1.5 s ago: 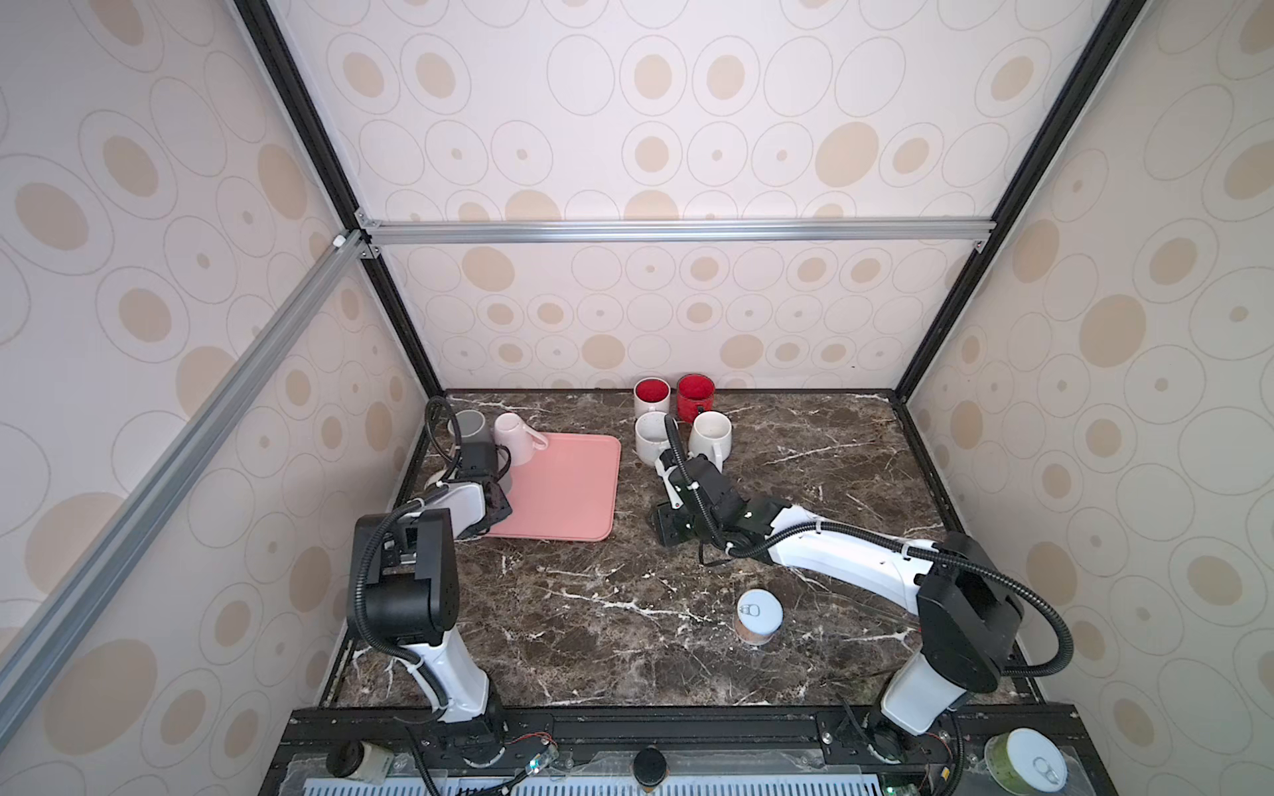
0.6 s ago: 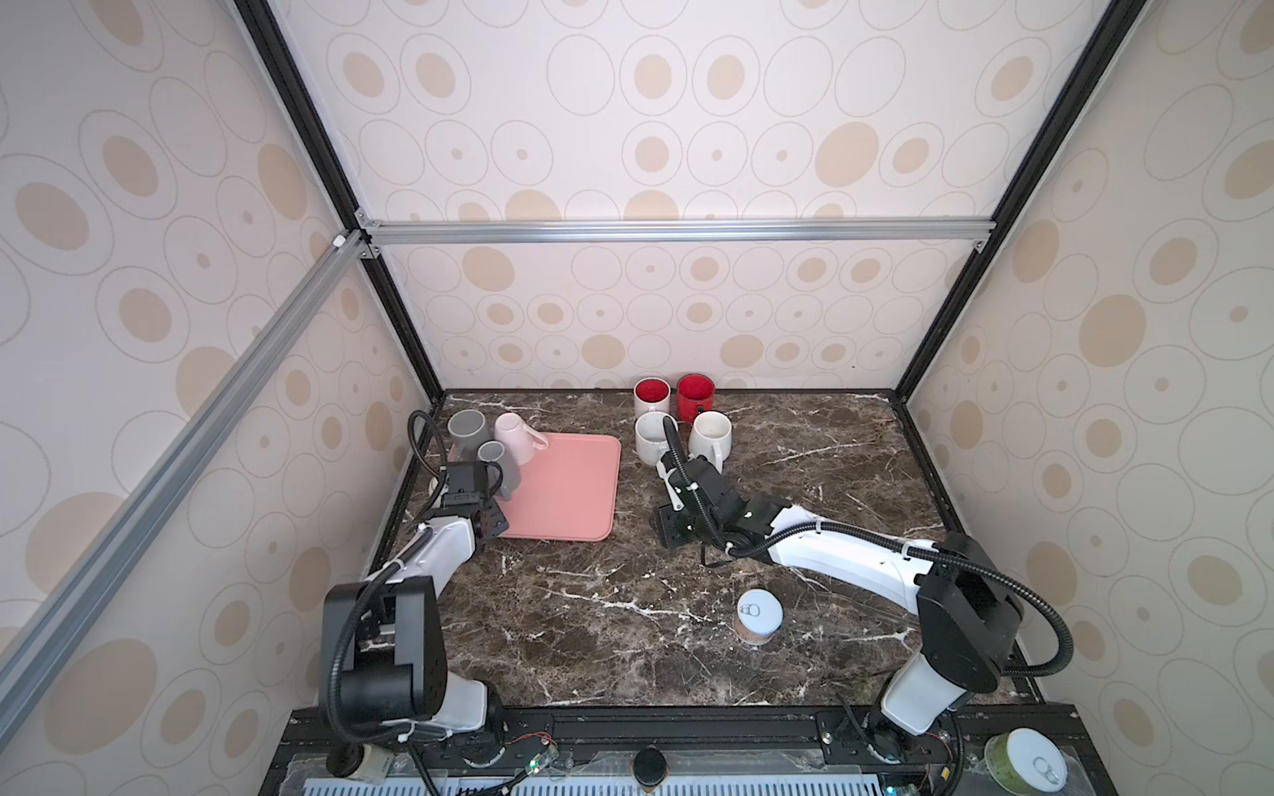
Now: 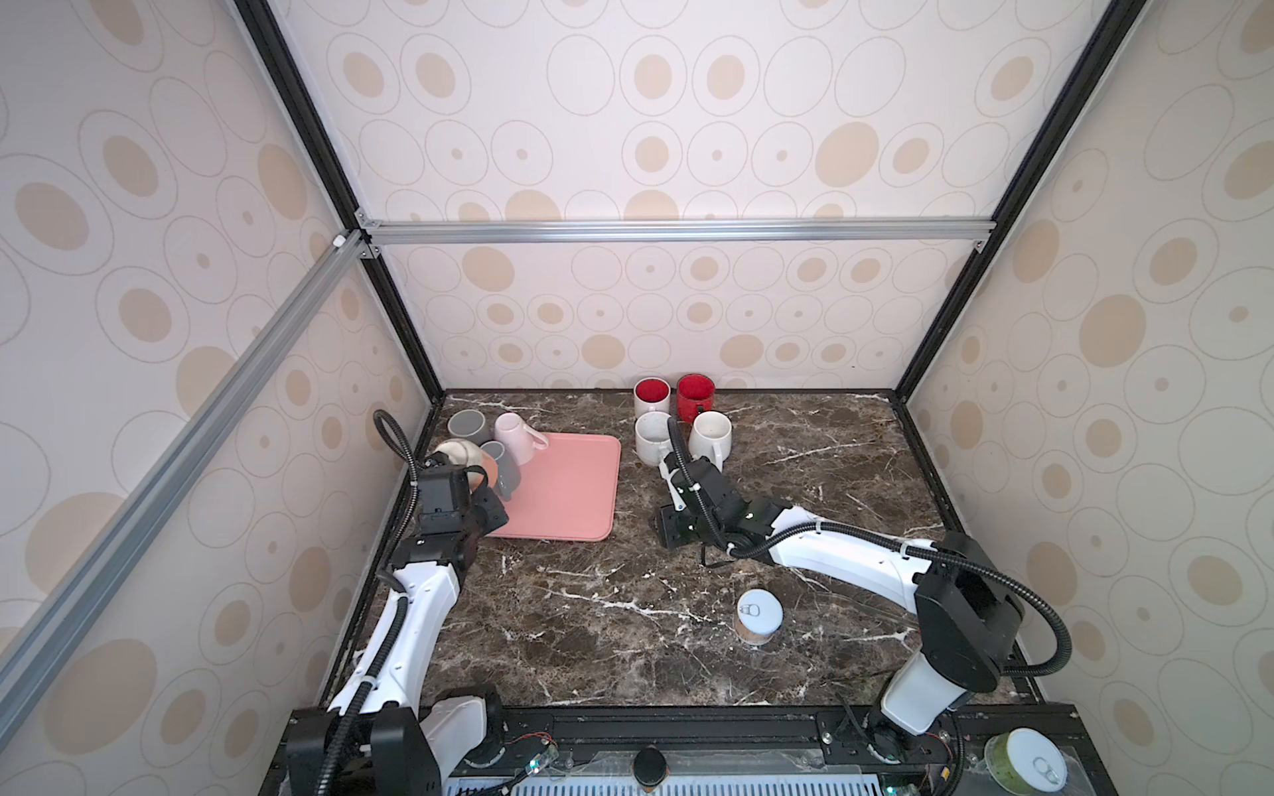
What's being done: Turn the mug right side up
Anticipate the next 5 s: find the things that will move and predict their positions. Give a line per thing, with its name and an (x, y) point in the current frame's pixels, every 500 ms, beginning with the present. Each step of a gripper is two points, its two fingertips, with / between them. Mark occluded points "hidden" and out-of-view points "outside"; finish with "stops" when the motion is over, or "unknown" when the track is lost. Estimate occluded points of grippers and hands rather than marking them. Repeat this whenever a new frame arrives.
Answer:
peach and cream mug: (468, 468) (507, 476) (547, 484) (573, 490) (578, 478) (593, 443) (606, 413) (617, 392) (619, 386) (613, 382) (626, 382)
robot's left gripper: (482, 505)/(490, 501) (568, 523)/(575, 522) (566, 526)/(582, 526) (553, 507)/(581, 508) (565, 512)/(572, 513) (573, 497)/(580, 497) (605, 432)/(609, 433) (620, 417)/(621, 419) stops
robot's right gripper: (650, 518)/(670, 513) (658, 518)/(677, 516) (663, 524)/(683, 521) (663, 525)/(684, 522) (665, 524)/(685, 522) (674, 512)/(693, 510) (673, 455)/(684, 452) (636, 452)/(639, 447) (629, 432)/(630, 429) stops

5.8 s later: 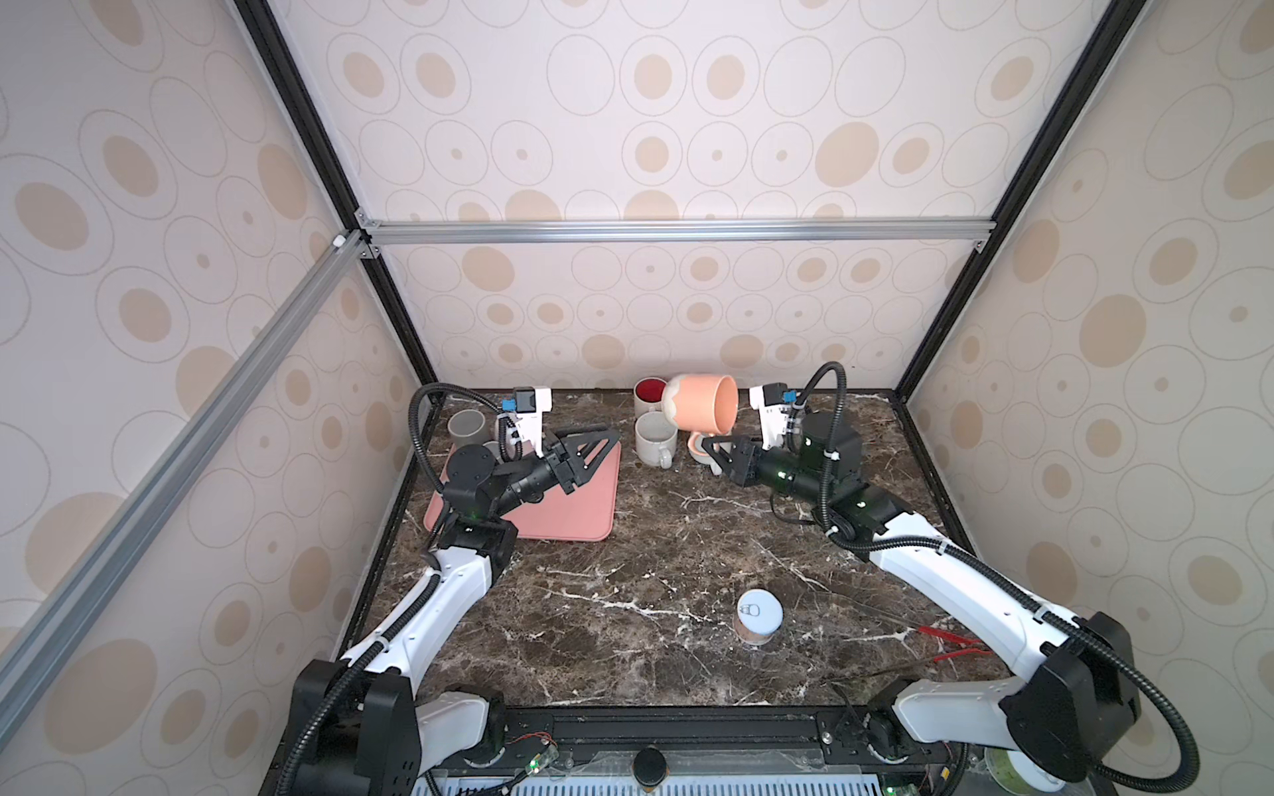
peach and cream mug: (699, 406) (725, 492) (736, 488) (730, 488) (727, 488) (727, 488) hidden hidden (727, 488) stops
robot's left gripper: (607, 428)/(615, 434) (594, 446)/(604, 447) (585, 459)/(596, 458) (580, 467)/(592, 467) (576, 471)/(590, 471) (565, 447)/(582, 448) (498, 458)/(542, 449) (476, 502)/(521, 485) (482, 501)/(513, 487) (494, 488)/(501, 485) (508, 508)/(514, 506)
robot's right gripper: (707, 442)/(711, 441) (732, 516)/(738, 516) (742, 510)/(749, 510) (735, 509)/(741, 508) (722, 499)/(742, 498) (704, 488)/(726, 484) (657, 502)/(678, 496) (646, 522)/(667, 515) (651, 522)/(671, 515) (659, 525)/(680, 518) (665, 529)/(686, 522)

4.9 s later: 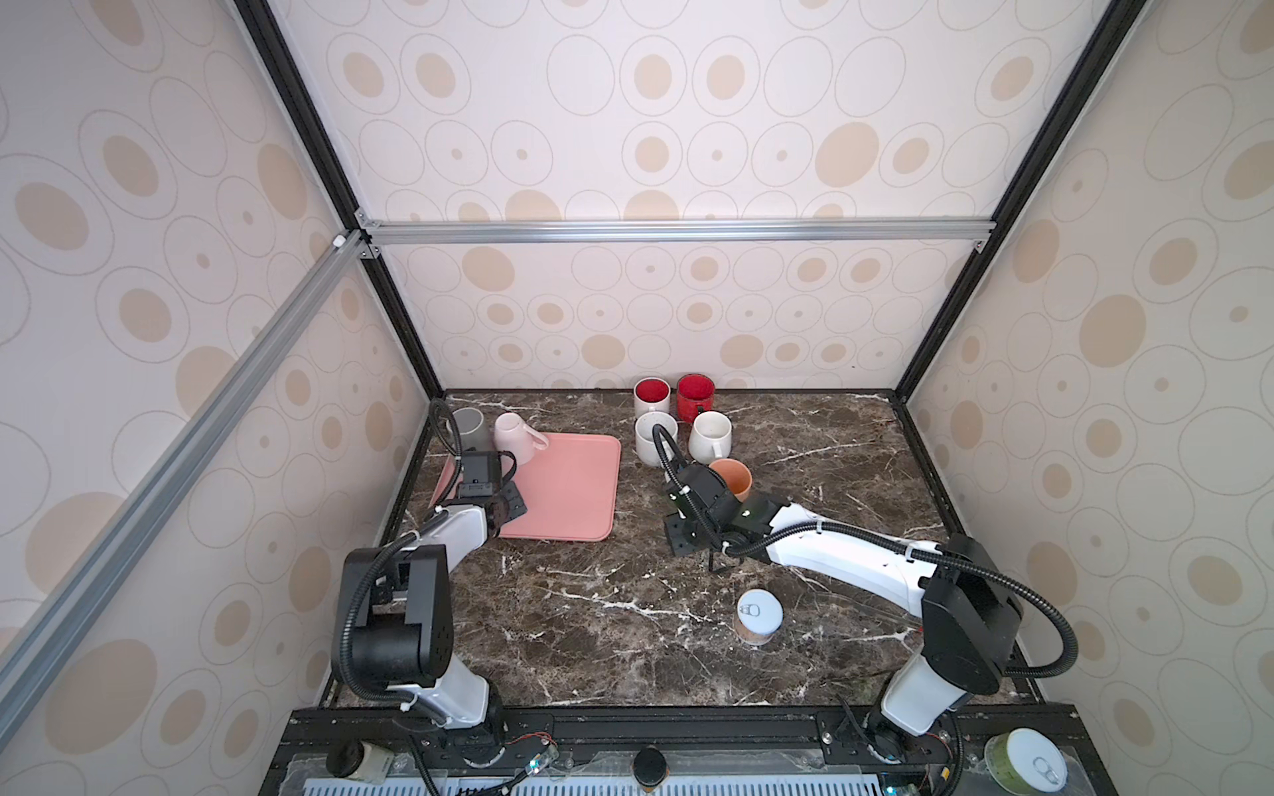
light grey mug: hidden (571, 486) (570, 489) (568, 486) (563, 481) (562, 475) (567, 450) (558, 434) (568, 437) (585, 470) (590, 473)
robot's left gripper: (502, 505)/(507, 503) (570, 508)/(576, 507) (557, 506)/(577, 504) (553, 497)/(575, 495) (558, 501)/(564, 501) (560, 498)/(566, 498) (568, 467)/(573, 467) (572, 454)/(575, 452) (580, 454)/(582, 454) (602, 479)/(603, 478) (606, 482)/(607, 482)
robot's right gripper: (665, 528)/(686, 521) (666, 531)/(687, 525) (673, 534)/(694, 530) (672, 534)/(694, 529) (673, 533)/(694, 529) (676, 531)/(698, 527) (673, 523)/(694, 520) (651, 499)/(670, 498) (629, 482)/(645, 482) (635, 504)/(652, 504) (610, 425)/(624, 424)

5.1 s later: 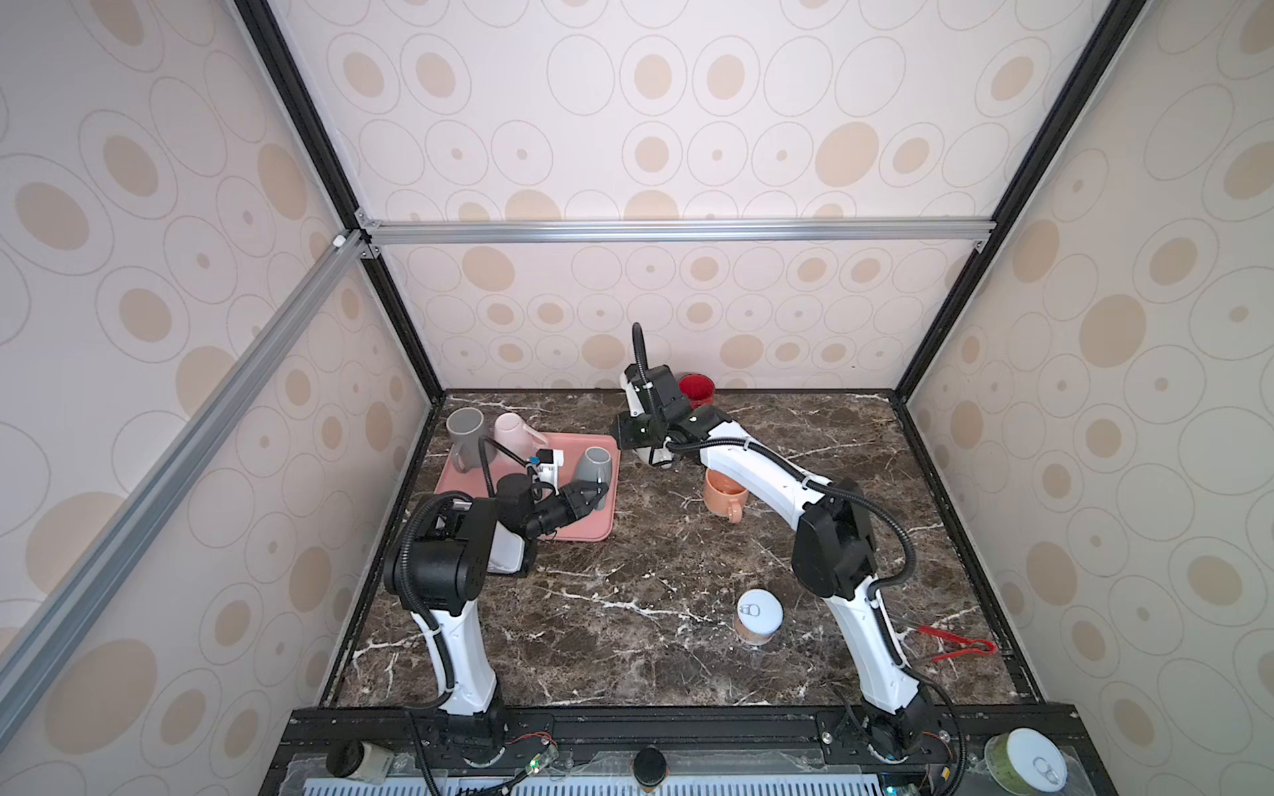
light grey mug: (591, 474) (569, 478) (559, 478) (554, 474) (549, 469) (550, 468) (551, 468) (551, 468) (552, 473) (563, 479) (572, 465)
robot's left gripper: (604, 489)/(607, 488) (585, 499)/(597, 493) (548, 497)/(564, 490) (532, 507)/(545, 500) (532, 490)/(545, 483) (518, 485)/(538, 479) (533, 478)/(558, 475) (536, 483)/(551, 481) (541, 482)/(547, 481) (557, 502)/(562, 502) (565, 495)/(569, 494)
robot's right gripper: (609, 425)/(618, 424) (587, 473)/(592, 471) (593, 479)/(598, 478) (583, 472)/(589, 470) (554, 508)/(560, 504) (574, 503)/(580, 500) (598, 512)/(606, 508) (602, 514)/(610, 511) (602, 514)/(610, 510) (611, 512)/(619, 510) (612, 500)/(622, 499)

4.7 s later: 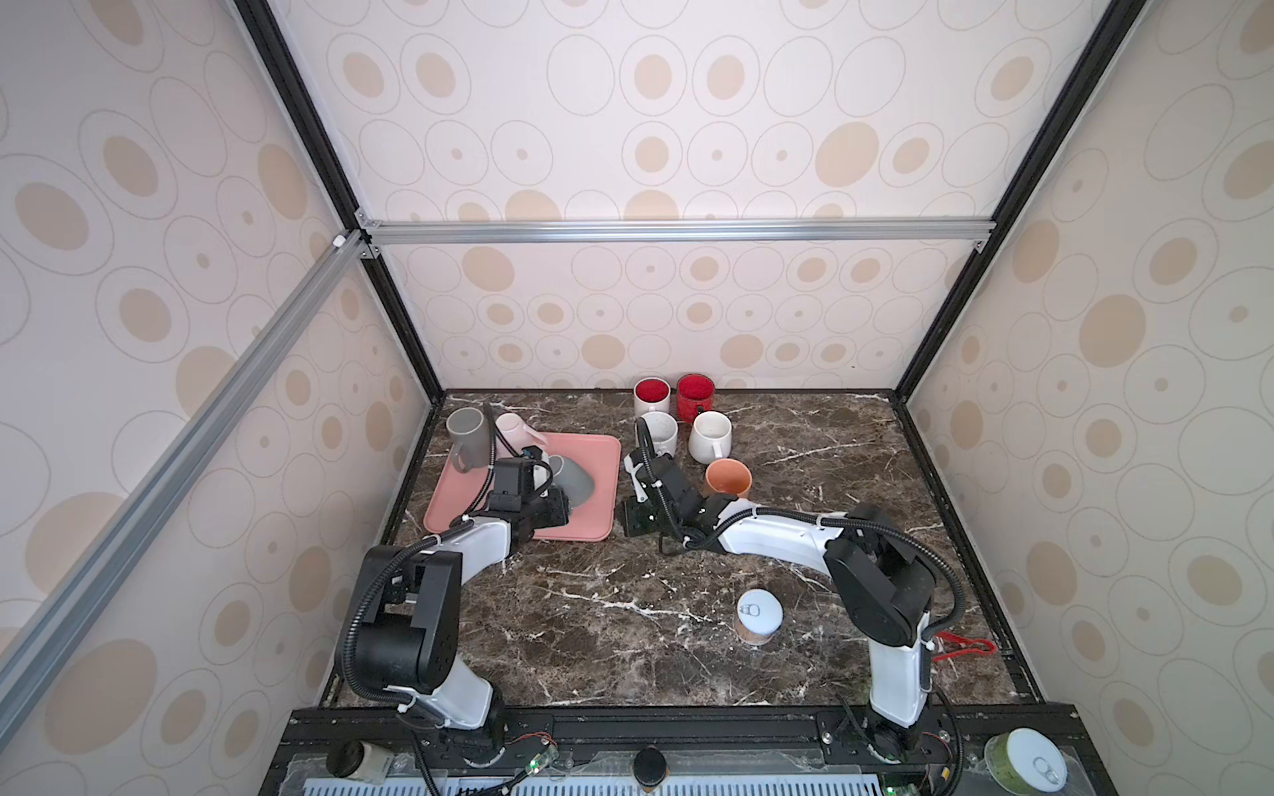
light grey mug: (569, 480) (573, 456) (565, 410) (556, 383) (549, 369) (545, 364) (539, 370) (541, 382) (558, 390) (610, 413) (662, 444)
robot's left gripper: (560, 502)/(565, 501) (571, 478)/(575, 477) (565, 429)/(567, 430) (568, 419)/(567, 420) (559, 400)/(558, 400) (556, 398)/(556, 399) (554, 405)/(553, 405) (557, 416)/(557, 418) (563, 425)/(565, 428) (559, 430)/(564, 434) (555, 439)/(565, 441)
robot's right gripper: (613, 508)/(622, 506) (610, 493)/(625, 492) (600, 451)/(613, 445) (577, 432)/(585, 428) (577, 430)/(585, 426) (570, 409)/(575, 406) (561, 410)/(562, 409) (564, 420)/(564, 419) (575, 428)/(576, 427) (629, 421)/(631, 422) (670, 478)/(674, 478)

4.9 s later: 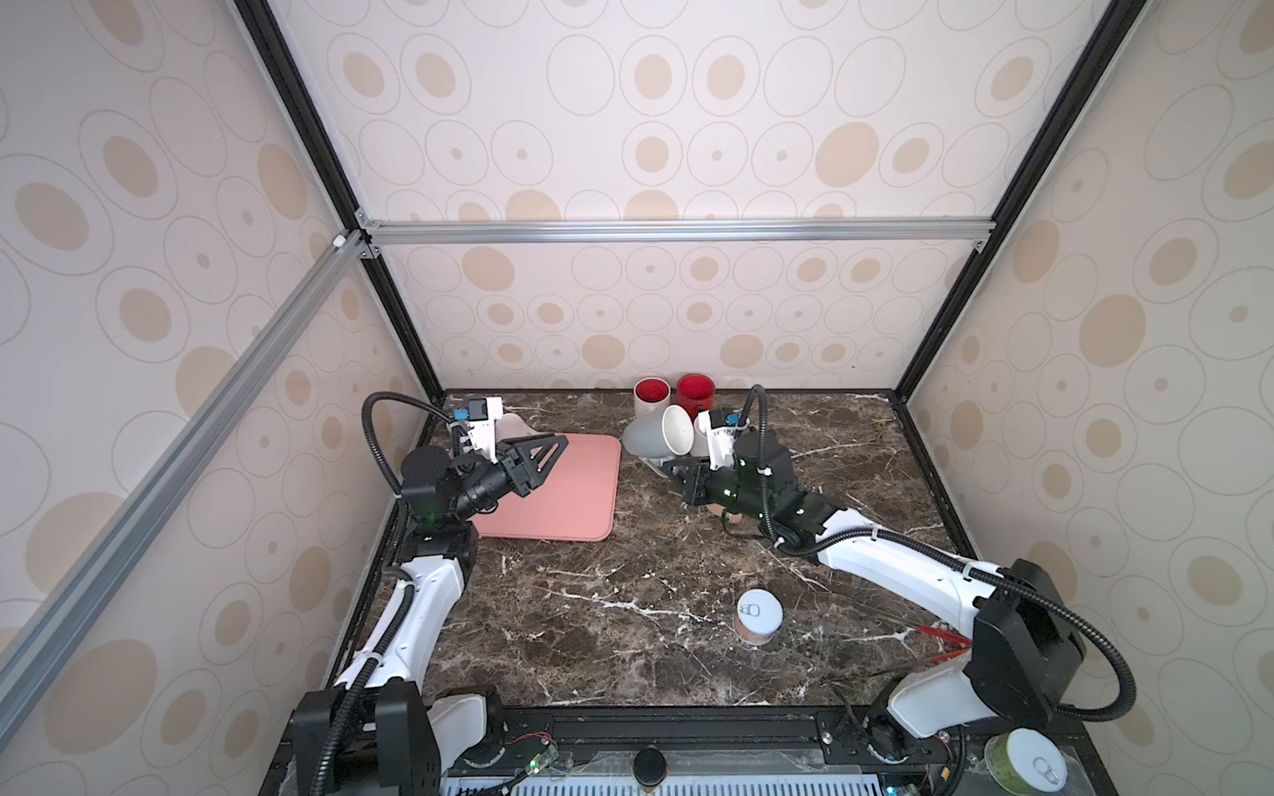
light grey mug: (659, 434) (675, 486) stops
pale pink mug: (517, 438) (517, 438) (517, 438) (517, 438) (517, 440) (517, 442) (518, 444) (527, 466) (542, 495) (549, 505) (552, 497)
robot's left gripper: (555, 437)/(564, 439) (546, 445)/(560, 444) (527, 458)/(548, 458) (511, 463)/(533, 459) (503, 418)/(528, 413) (510, 396)/(537, 395) (499, 411)/(527, 410) (513, 440)/(538, 438) (532, 476)/(557, 474) (496, 477)/(524, 471) (517, 531)/(540, 521)
robot's right gripper: (666, 464)/(670, 464) (680, 510)/(685, 509) (680, 510)/(685, 509) (674, 499)/(695, 493) (680, 498)/(701, 492) (685, 503)/(707, 496) (691, 508)/(713, 501) (691, 513)/(712, 506) (680, 504)/(702, 497) (609, 497)/(628, 488) (579, 505)/(594, 496)

